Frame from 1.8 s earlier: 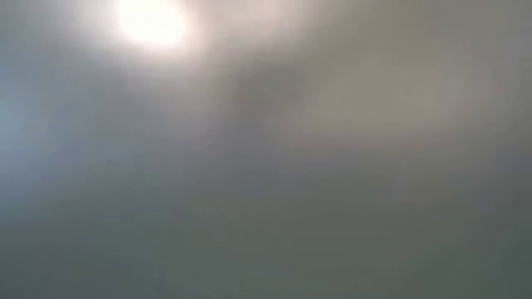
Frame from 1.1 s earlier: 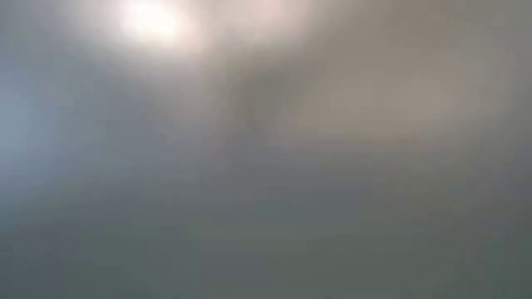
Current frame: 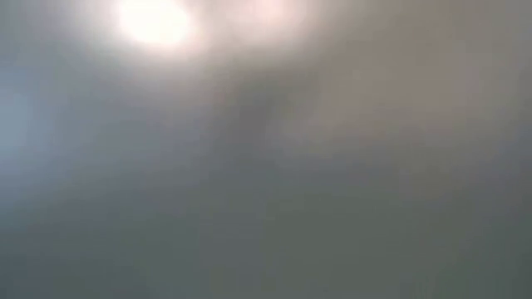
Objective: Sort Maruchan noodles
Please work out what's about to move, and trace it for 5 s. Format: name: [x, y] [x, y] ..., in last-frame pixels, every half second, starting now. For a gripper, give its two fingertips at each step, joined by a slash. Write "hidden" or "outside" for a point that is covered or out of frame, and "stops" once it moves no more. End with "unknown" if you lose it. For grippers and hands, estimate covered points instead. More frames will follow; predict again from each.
right gripper: [216, 149]/[249, 158] [216, 154]/[249, 162] [199, 158]/[233, 170] [199, 158]/[233, 170] [199, 158]/[233, 170] [199, 158]/[233, 170] [199, 158]/[233, 170] [199, 155]/[233, 167] [202, 149]/[235, 161] [219, 125]/[249, 138] [260, 125]/[291, 135]

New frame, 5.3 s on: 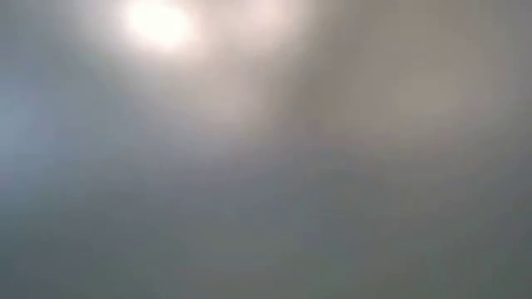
left gripper: outside [112, 112]/[141, 96] [125, 117]/[154, 101] [133, 119]/[162, 103] [133, 116]/[162, 100] [133, 116]/[162, 100] [136, 119]/[165, 103] [139, 122]/[168, 106] [141, 125]/[170, 108] [141, 122]/[170, 105] [140, 112]/[169, 96]
right gripper: [291, 137]/[324, 145] [324, 133]/[357, 141] [376, 120]/[409, 131] [407, 112]/[441, 125] [407, 112]/[441, 125] [403, 108]/[436, 120] [397, 99]/[430, 112] [391, 90]/[425, 103] [387, 81]/[420, 94] [393, 76]/[426, 88] [424, 87]/[457, 100]

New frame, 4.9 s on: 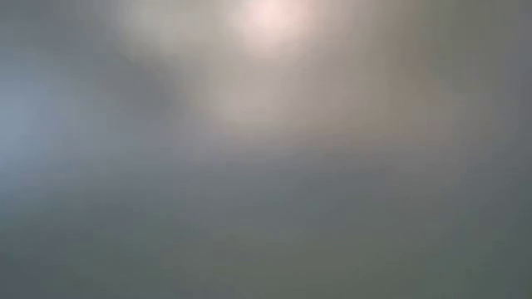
left gripper: [141, 112]/[170, 96] [137, 113]/[166, 97] [137, 116]/[166, 99] [144, 120]/[173, 103] [175, 120]/[208, 104] [195, 138]/[228, 122] [210, 160]/[243, 144] [224, 183]/[258, 166] stops
right gripper: [420, 79]/[453, 91] [429, 111]/[462, 124] [421, 129]/[455, 142] [363, 140]/[397, 149] [339, 138]/[376, 146] [332, 142]/[369, 150] [326, 148]/[363, 156] [320, 154]/[357, 162] stops

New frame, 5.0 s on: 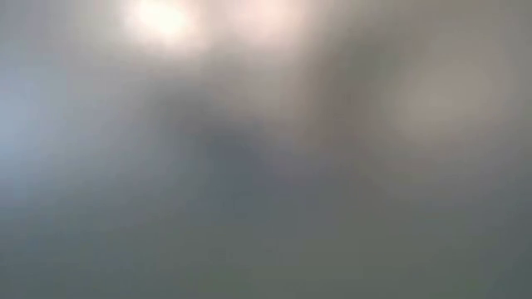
brownish Maruchan noodle package: hidden hidden hidden hidden hidden [312, 112] [303, 91] [312, 100] [313, 128] [315, 155] [316, 174]
left gripper: [220, 183]/[254, 166] [225, 184]/[258, 168] [229, 186]/[262, 169] [226, 183]/[260, 167] [194, 162]/[227, 148] [175, 149]/[208, 137] [166, 133]/[199, 120] [162, 125]/[195, 112] [162, 111]/[195, 98] [151, 94]/[185, 81] [108, 71]/[141, 54]
right gripper: [320, 154]/[357, 162] [314, 163]/[353, 172] [308, 171]/[349, 183] [302, 173]/[344, 186] [295, 148]/[339, 161] [283, 129]/[328, 145] [278, 96]/[328, 116] [283, 104]/[341, 129] [280, 127]/[343, 147] [278, 147]/[345, 163] [280, 151]/[346, 164]

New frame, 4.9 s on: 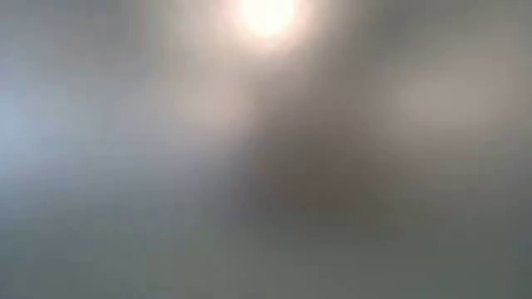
left gripper: [108, 71]/[141, 54] outside outside outside [116, 114]/[150, 97] [127, 118]/[160, 101] [141, 125]/[175, 108] [141, 121]/[175, 105] [148, 127]/[181, 114] [153, 135]/[186, 123] [154, 137]/[187, 125]
right gripper: [278, 154]/[345, 166] [287, 141]/[349, 154] [287, 136]/[349, 148] [287, 133]/[349, 145] [284, 134]/[347, 146] [278, 136]/[340, 148] [274, 137]/[337, 149] stops

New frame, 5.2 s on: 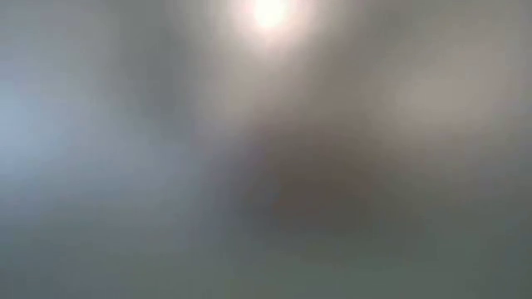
brownish Maruchan noodle package: [318, 179] [318, 179] [318, 179] [319, 179] [325, 179] [327, 178] stops
left gripper: [154, 137]/[187, 125] [145, 133]/[179, 120] [145, 131]/[179, 118] [155, 135]/[188, 121] [192, 158]/[226, 141] [198, 158]/[231, 141] [204, 158]/[237, 141] [195, 152]/[229, 135] [175, 137]/[208, 120] [140, 113]/[173, 96] [126, 105]/[160, 88]
right gripper: [274, 141]/[337, 154] [274, 141]/[337, 154] [272, 141]/[334, 154] [268, 139]/[329, 151] [261, 127]/[314, 140] [255, 120]/[302, 132] [249, 112]/[291, 125] [250, 113]/[292, 125] [262, 116]/[303, 125] [262, 116]/[307, 125] [275, 126]/[324, 138]

